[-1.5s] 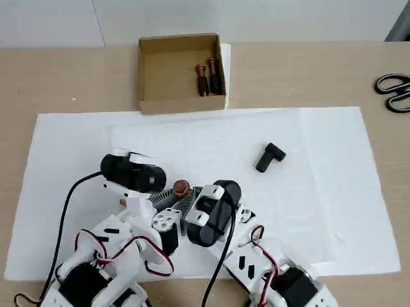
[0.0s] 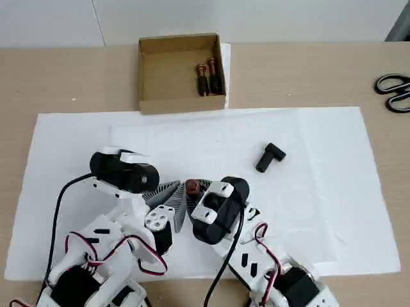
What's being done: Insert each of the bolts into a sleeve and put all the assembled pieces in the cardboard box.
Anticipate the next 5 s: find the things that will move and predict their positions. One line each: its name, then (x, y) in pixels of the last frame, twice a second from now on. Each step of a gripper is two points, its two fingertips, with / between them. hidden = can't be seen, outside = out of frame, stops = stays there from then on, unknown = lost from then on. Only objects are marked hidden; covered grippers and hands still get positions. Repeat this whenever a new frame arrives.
copper bolt: (193, 191) (210, 143) (226, 95) (216, 68) (201, 54) (194, 68) hidden hidden hidden hidden (154, 101)
black sleeve: (194, 195) (210, 147) (226, 100) hidden hidden hidden hidden hidden hidden hidden (160, 101)
left gripper: (180, 181)/(185, 182) (144, 162)/(149, 163) (107, 143)/(112, 144) (99, 144)/(104, 145) (99, 149)/(104, 149) stops
right gripper: (188, 198)/(200, 184) (204, 150)/(216, 140) (220, 103)/(232, 96) (209, 77)/(222, 73) (195, 64)/(207, 61) (189, 76)/(202, 73) (191, 78)/(206, 75) (192, 80)/(211, 77) (203, 91)/(223, 91) (219, 110)/(240, 111) (236, 128)/(257, 132)

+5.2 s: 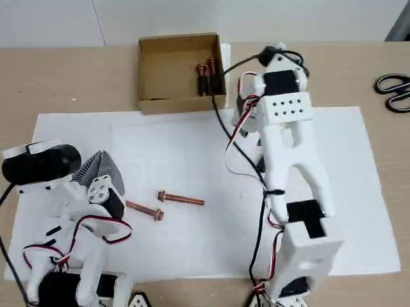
left gripper: (100, 151)/(105, 151) (100, 151)/(105, 151) (100, 151)/(105, 151) (100, 151)/(105, 151) (100, 151)/(105, 151) (100, 151)/(105, 151) (100, 149)/(106, 149) (100, 140)/(108, 138) (101, 131)/(110, 128) (137, 155)/(149, 151) (126, 184)/(142, 181)
right gripper: (242, 135)/(264, 141) (245, 143)/(269, 150) (247, 148)/(272, 158) (251, 155)/(275, 165) (255, 163)/(274, 170) (256, 164)/(271, 170) (259, 162)/(273, 169) (268, 159)/(281, 166) (277, 156)/(290, 163) (284, 179)/(297, 186) (285, 182)/(298, 189)

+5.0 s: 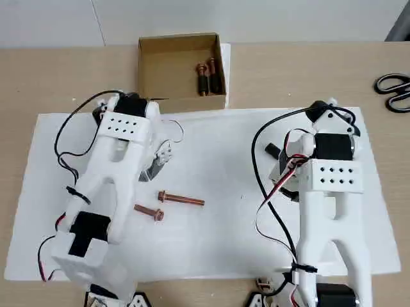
copper bolt: (142, 210) (142, 210) (142, 210) (142, 210) (142, 210) (142, 210) (142, 210) (142, 210) (143, 207) (144, 204) (145, 195)
left gripper: (126, 184)/(142, 181) (119, 181)/(136, 182) (107, 179)/(125, 182) (112, 172)/(129, 179) (119, 173)/(128, 189) (131, 194)/(133, 214) (136, 198)/(136, 219) (142, 198)/(140, 218) (146, 196)/(144, 214) (149, 200)/(147, 210) (149, 192)/(148, 201)
right gripper: (285, 182)/(298, 189) (284, 184)/(297, 191) (283, 183)/(296, 190) (283, 180)/(296, 187) (294, 180)/(307, 187) (296, 183)/(309, 190) (294, 189)/(307, 196) stops

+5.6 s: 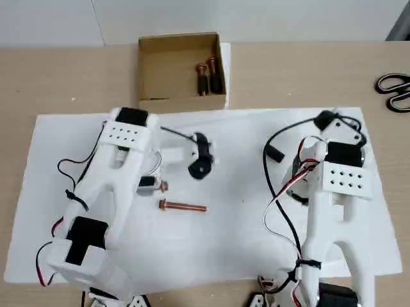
copper bolt: (145, 185) (144, 146) (133, 124) (129, 119) (138, 117) (167, 145) (173, 155) (175, 160) (176, 163) (177, 166) (177, 174)
black sleeve: hidden hidden (266, 165) (248, 168) (212, 175) (198, 185) (194, 190) hidden hidden hidden hidden
left gripper: (149, 182)/(149, 191) (144, 140)/(150, 148) (129, 119)/(139, 121) (123, 113)/(134, 110) (129, 110)/(142, 103) (160, 138)/(173, 132) (165, 144)/(179, 140) (167, 148)/(181, 145) (168, 151)/(182, 149) (168, 154)/(181, 152) (174, 173)/(185, 172)
right gripper: (295, 185)/(308, 193) (275, 167)/(288, 172) (261, 166)/(276, 167) (241, 175)/(255, 171) (207, 181)/(220, 172) (193, 191)/(205, 181) (189, 195)/(201, 186) (186, 198)/(198, 189) (184, 201)/(195, 191) (183, 201)/(194, 192) (187, 194)/(199, 185)

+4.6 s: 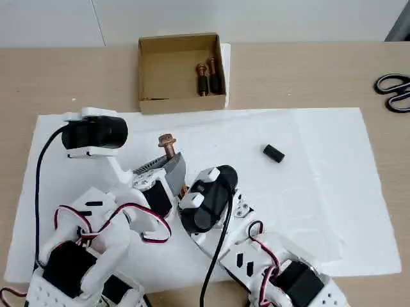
copper bolt: (177, 167) (177, 177) (179, 190) (182, 205) (184, 221) stops
left gripper: (168, 155)/(181, 152) (176, 179)/(186, 179) (172, 185)/(183, 185) (161, 177)/(173, 178) (149, 169)/(164, 171) (151, 176)/(165, 181) (153, 182)/(166, 191) (162, 189)/(175, 200) (171, 198)/(185, 209) (181, 206)/(195, 218) (183, 207)/(197, 219)
right gripper: (183, 201)/(194, 192) (189, 191)/(201, 182) (203, 182)/(215, 173) (223, 172)/(236, 165) (243, 162)/(256, 157) (266, 166)/(279, 162) (289, 169)/(302, 167) (293, 170)/(306, 169) stops

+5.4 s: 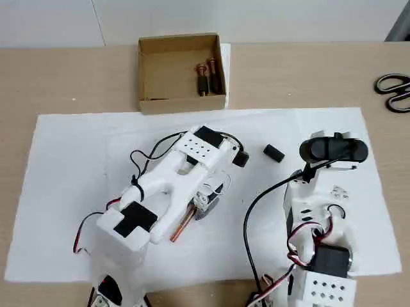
copper bolt: (185, 221) (186, 221) (186, 221) (184, 218) (182, 214) hidden (196, 187) (173, 155) (155, 128) (151, 135) (166, 156)
copper bolt: hidden hidden (184, 194) hidden hidden hidden (191, 182) stops
left gripper: (184, 207)/(198, 219) (184, 207)/(197, 219) (183, 206)/(197, 218) (182, 207)/(193, 217) (181, 208)/(190, 216) (181, 209)/(189, 216) (195, 179)/(204, 185) (172, 147)/(182, 152) (153, 122)/(166, 123) (142, 128)/(156, 123) (155, 148)/(168, 143)
right gripper: (292, 172)/(306, 171) (292, 170)/(306, 169) (293, 169)/(306, 167) (289, 167)/(302, 165) (284, 166)/(298, 164) (284, 166)/(298, 164) (281, 166)/(295, 164) (242, 165)/(254, 159) (204, 178)/(216, 169) (192, 184)/(203, 174) (184, 190)/(196, 180)

